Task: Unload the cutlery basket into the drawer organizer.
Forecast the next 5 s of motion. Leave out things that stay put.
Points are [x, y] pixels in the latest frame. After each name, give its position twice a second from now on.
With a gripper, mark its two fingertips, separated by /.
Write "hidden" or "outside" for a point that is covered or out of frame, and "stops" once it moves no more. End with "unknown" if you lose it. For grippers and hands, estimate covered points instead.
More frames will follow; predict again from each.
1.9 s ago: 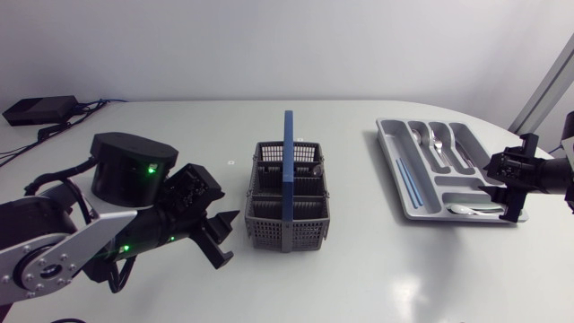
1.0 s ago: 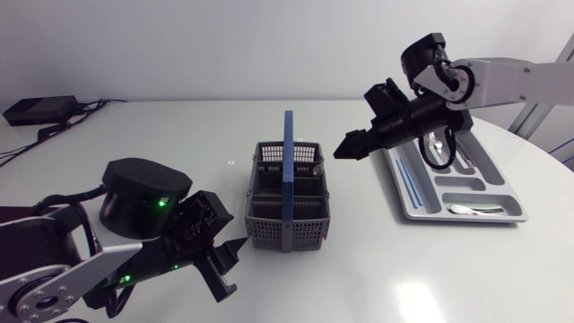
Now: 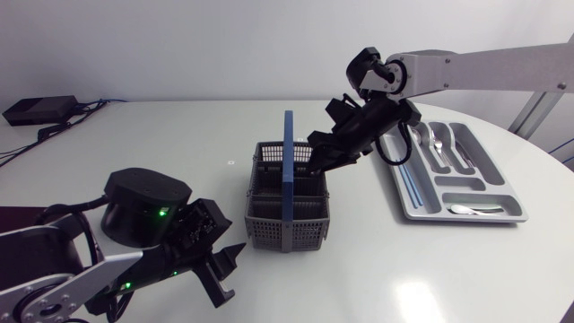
gray cutlery basket with blue handle: [288, 191] [286, 191] [284, 190] [284, 190] [284, 190] [284, 190] [284, 190] [284, 190] [284, 191] [280, 194] [270, 203]
small metal spoon: [315, 177] [306, 171] [310, 162] [382, 167] [447, 178] hidden [470, 205] stops
robot's left gripper: [232, 223]/[246, 247] [231, 224]/[245, 248] [230, 224]/[245, 247] [230, 224]/[244, 247] [232, 226]/[246, 251] [233, 229]/[247, 253] [232, 228]/[247, 253] [232, 224]/[247, 247] [236, 212]/[244, 221] [223, 201]/[229, 206] [210, 177]/[216, 180]
robot's right gripper: [306, 173]/[316, 174] [302, 176]/[304, 176] [306, 162]/[307, 161] [380, 125]/[381, 126] [484, 184]/[485, 184] [492, 205]/[494, 205] [457, 194]/[484, 192] [380, 138]/[402, 138] [329, 137]/[332, 137] [327, 166]/[329, 166] [324, 204]/[326, 203]

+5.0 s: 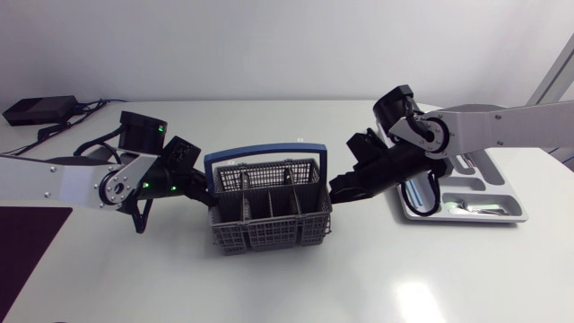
gray cutlery basket with blue handle: [270, 203] [265, 185] [265, 192] [263, 195] [265, 195] [274, 188] [278, 183] stops
robot's left gripper: [210, 177]/[216, 180] [212, 160]/[218, 164] [201, 164]/[213, 171] [183, 157]/[197, 166] [194, 202]/[200, 210] [219, 197]/[225, 204] [224, 191]/[230, 198] [217, 185]/[226, 194] [178, 153]/[204, 174] [137, 161]/[174, 186] [95, 173]/[144, 195]
robot's right gripper: [324, 204]/[326, 203] [317, 185]/[319, 185] [319, 186]/[321, 186] [318, 182]/[320, 182] [321, 191]/[323, 190] [329, 195]/[331, 195] [333, 192]/[334, 191] [329, 192]/[331, 192] [359, 182]/[385, 177] [418, 178]/[459, 168] [446, 183]/[496, 170]

